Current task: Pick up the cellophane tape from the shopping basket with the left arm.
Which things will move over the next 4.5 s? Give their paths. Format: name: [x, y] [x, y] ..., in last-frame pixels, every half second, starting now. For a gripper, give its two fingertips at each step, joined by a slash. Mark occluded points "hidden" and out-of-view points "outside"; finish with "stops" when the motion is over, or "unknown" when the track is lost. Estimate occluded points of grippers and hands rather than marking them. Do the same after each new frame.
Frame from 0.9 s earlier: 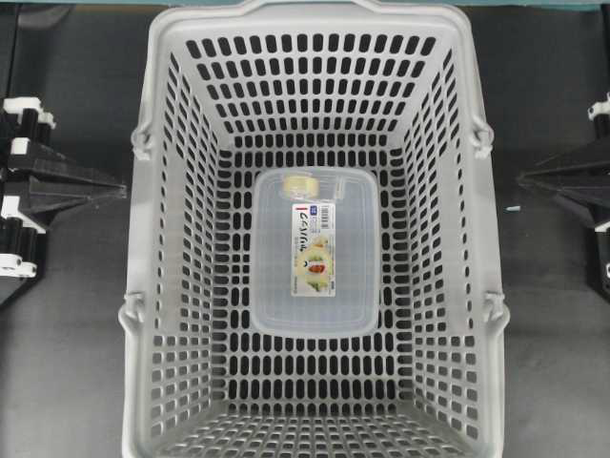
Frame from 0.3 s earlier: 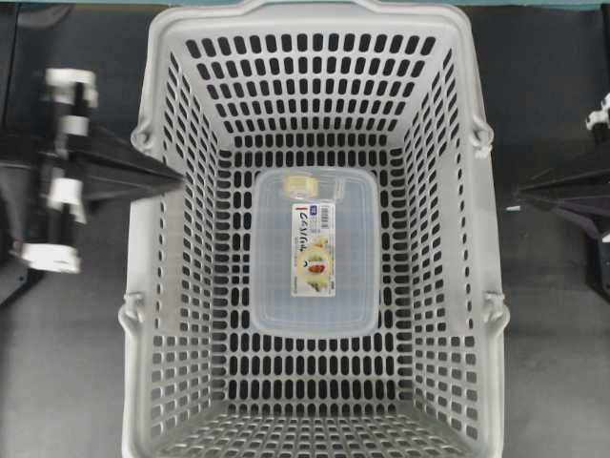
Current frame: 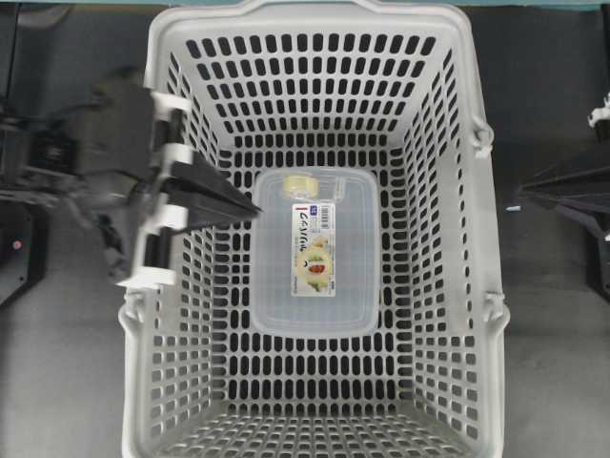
left gripper: [261, 209]/[259, 214] [295, 231]/[294, 236] [327, 209]/[321, 285] [319, 223]/[314, 290] [317, 226]/[313, 291] [317, 225]/[314, 289] [318, 223]/[315, 287] [315, 229]/[311, 281] [312, 236]/[308, 274] [309, 241]/[305, 269]
right gripper: [518, 187]/[518, 193] [513, 189]/[513, 196] [507, 163]/[520, 224] [506, 164]/[519, 224] [506, 167]/[519, 227] [506, 170]/[519, 229] [506, 171]/[519, 231] stops

